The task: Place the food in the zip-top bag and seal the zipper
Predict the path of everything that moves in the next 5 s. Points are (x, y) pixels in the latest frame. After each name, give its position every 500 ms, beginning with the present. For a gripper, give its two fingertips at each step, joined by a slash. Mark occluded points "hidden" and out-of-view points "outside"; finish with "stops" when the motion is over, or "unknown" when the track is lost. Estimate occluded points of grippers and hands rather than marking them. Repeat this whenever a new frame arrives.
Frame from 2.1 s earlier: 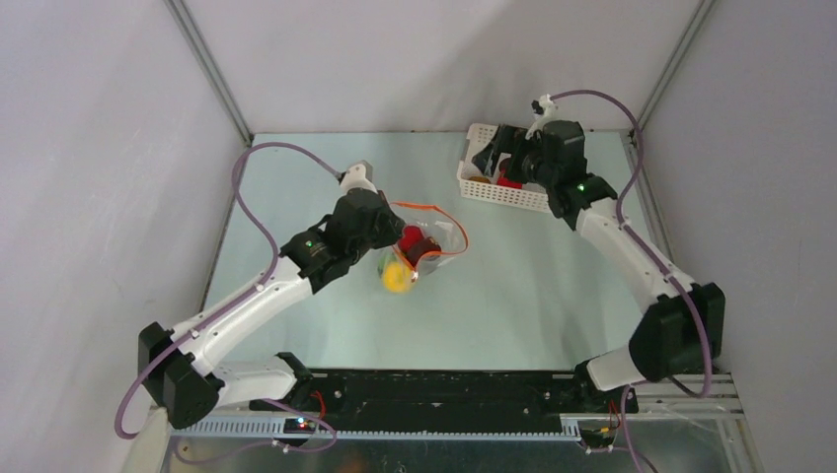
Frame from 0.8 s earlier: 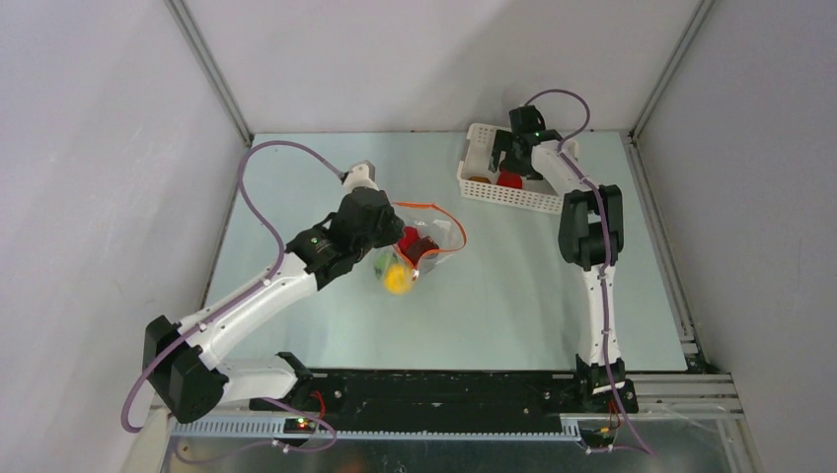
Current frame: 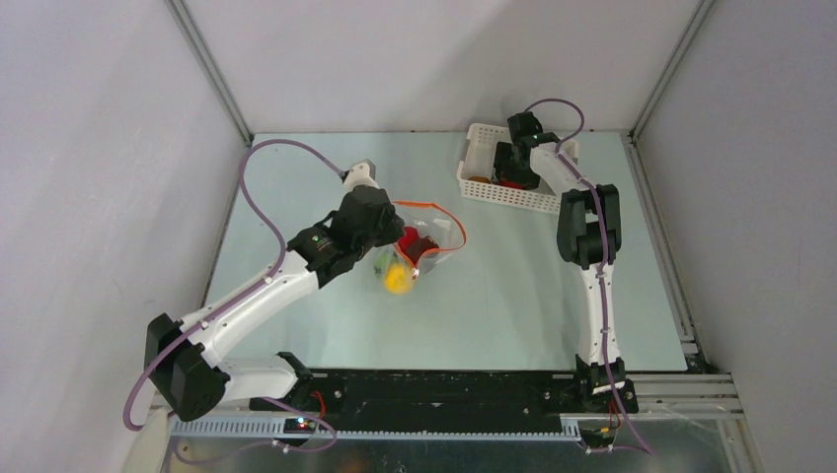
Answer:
red bell pepper: (510, 182) (516, 173) (517, 159) (484, 174) (432, 214) (421, 241) (416, 249) (415, 252) (409, 256) stops
right gripper: (497, 179)/(524, 186) (504, 168)/(530, 175) (505, 153)/(530, 162) (470, 173)/(495, 186) (421, 218)/(446, 231) (415, 243)/(440, 250) (419, 234)/(443, 245) (446, 193)/(471, 204) (478, 154)/(505, 161) (479, 161)/(506, 169) (476, 171)/(504, 178)

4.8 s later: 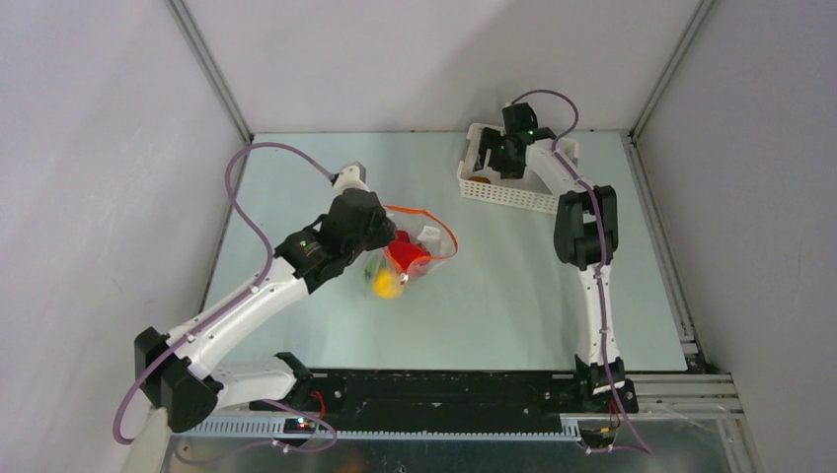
orange-brown round food: (480, 183) (483, 182) (487, 182) (493, 174) (500, 154) (474, 183) (428, 229) (409, 249) (399, 261) stops
right gripper: (476, 169)/(505, 176) (475, 175)/(501, 182) (479, 179)/(501, 184) (484, 170)/(505, 176) (488, 147)/(513, 156) (459, 175)/(487, 185) (414, 222)/(440, 232) (403, 239)/(426, 247) (394, 250)/(420, 255) (446, 179)/(470, 192) (479, 146)/(505, 151)

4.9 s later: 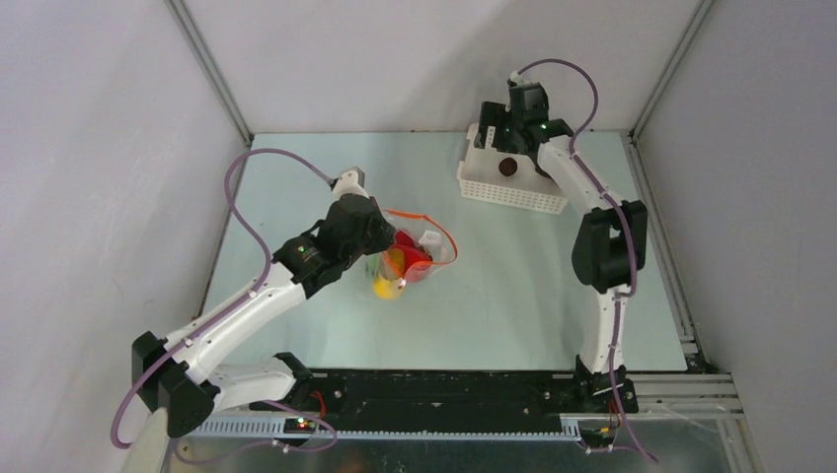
small dark plum: (507, 167) (507, 167) (507, 167) (507, 167) (508, 166) (509, 166) (517, 136) (453, 201) (426, 227) (438, 250) (436, 250)
right gripper: (477, 145)/(504, 150) (492, 154)/(516, 159) (492, 157)/(515, 162) (498, 160)/(518, 164) (503, 159)/(518, 166) (504, 158)/(518, 166) (510, 129)/(528, 136) (439, 190)/(462, 204) (414, 222)/(435, 233) (406, 247)/(436, 249) (421, 234)/(442, 246)

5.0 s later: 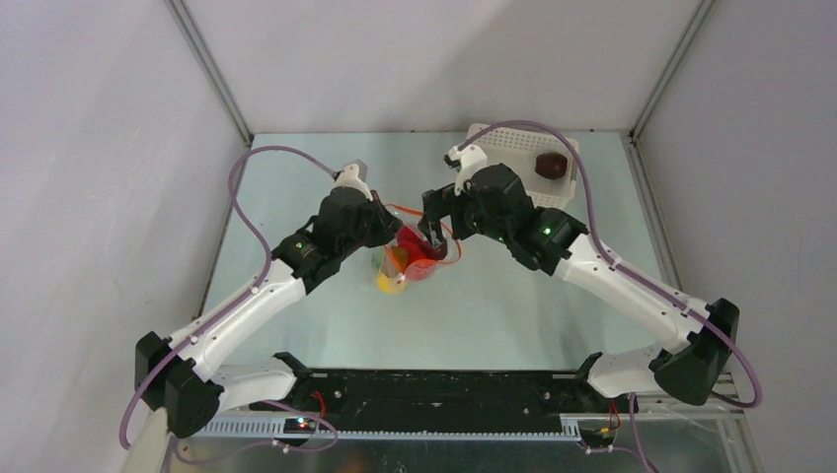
large dark red fruit: (552, 165) hidden (552, 165) (552, 165) hidden hidden hidden (543, 162) (524, 155) (485, 182) (433, 232)
right gripper: (422, 233)/(442, 246) (508, 186)/(532, 191) (514, 147)/(537, 159) (522, 150)/(546, 173) (529, 148)/(553, 182) (532, 148)/(553, 184) (535, 148)/(551, 182) (531, 154)/(548, 182) (513, 158)/(533, 178) (478, 194)/(505, 213) (432, 248)/(466, 263)

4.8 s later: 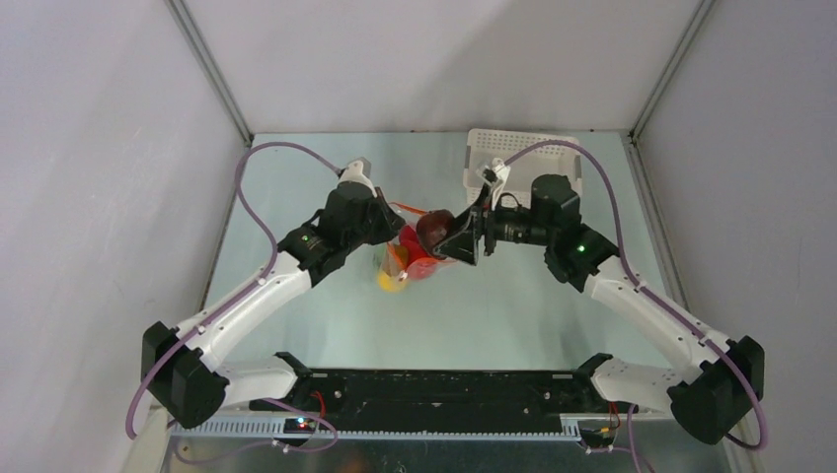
clear zip-top bag with orange zipper: (416, 246) (418, 250) (413, 251) (415, 250) (418, 250) (418, 250) (419, 251) (435, 252) (459, 253) (470, 258) (470, 256)
red bell pepper: (420, 261) (422, 268) (417, 269) (418, 271) (419, 272) (419, 272) (420, 274) (434, 275) (454, 275) (466, 278) (468, 272)
orange-brown round food: (396, 257) (399, 261) (394, 264) (395, 263) (397, 264) (398, 264) (399, 265) (412, 272) (428, 280) (440, 292) (443, 290)
small dark plum: hidden hidden hidden hidden (442, 257) (441, 257) (441, 257) hidden (493, 268) (498, 277) (497, 275)
large dark red fruit: (437, 230) (425, 235) (424, 244) (425, 244) (426, 245) (427, 246) (428, 245) (443, 242) (469, 237) (481, 246) (480, 242)
yellow lemon: (392, 278) (395, 282) (390, 282) (390, 281) (390, 281) (389, 282) (392, 283) (415, 288) (444, 292) (454, 300) (456, 299)
left gripper: (404, 223)/(400, 229) (407, 227)/(403, 233) (405, 227)/(402, 233) (406, 227)/(402, 233) (407, 227)/(403, 233) (407, 228)/(403, 233) (409, 229)/(405, 235) (425, 229)/(422, 234) (448, 224)/(445, 229) (462, 227)/(459, 232) (457, 242)/(441, 262)
right gripper: (437, 247)/(472, 263) (423, 251)/(451, 265) (422, 261)/(445, 278) (426, 258)/(453, 278) (443, 239)/(470, 258) (451, 238)/(467, 249) (452, 243)/(458, 247) (458, 237)/(464, 241) (473, 232)/(479, 236) (494, 243)/(499, 247) (499, 237)/(504, 241)

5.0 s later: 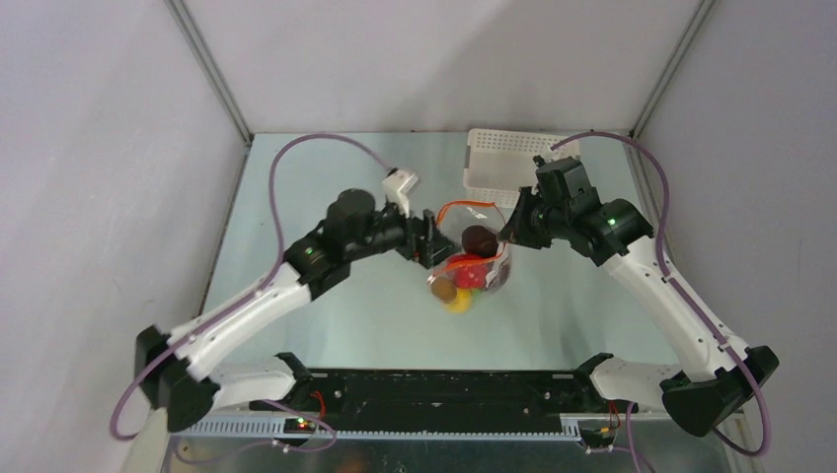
clear zip-top bag with orange zipper: (469, 256) (470, 256) (471, 257) (472, 258) (473, 260) (476, 262) (479, 265) (485, 276) (479, 283) stops
red bell pepper: (468, 272) (468, 273) (468, 274) (470, 275) (472, 276) (475, 278) (478, 282) (479, 296) (474, 298) (470, 302) (469, 303)
large dark red fruit: (480, 242) (480, 243) (479, 244) (480, 245) (481, 246) (484, 247) (488, 249) (496, 265) (494, 271) stops
yellow lemon: (456, 299) (456, 299) (456, 300) (458, 301) (459, 303) (459, 304) (458, 305) (449, 312) (442, 314) stops
left gripper: (456, 243)/(439, 265) (434, 264)/(442, 290) (431, 270)/(449, 298) (439, 269)/(456, 297) (447, 271)/(459, 293) (451, 276)/(458, 290) (453, 282)/(457, 288) (460, 280)/(462, 284) (454, 283)/(456, 287) (449, 285)/(451, 288) (446, 284)/(447, 288)
right gripper: (500, 236)/(505, 240) (500, 237)/(505, 241) (498, 239)/(503, 243) (498, 241)/(504, 245) (500, 243)/(506, 246) (504, 244)/(510, 247) (509, 244)/(514, 248) (507, 237)/(528, 255) (486, 236)/(489, 273) (454, 252)/(459, 286) (441, 268)/(446, 291)

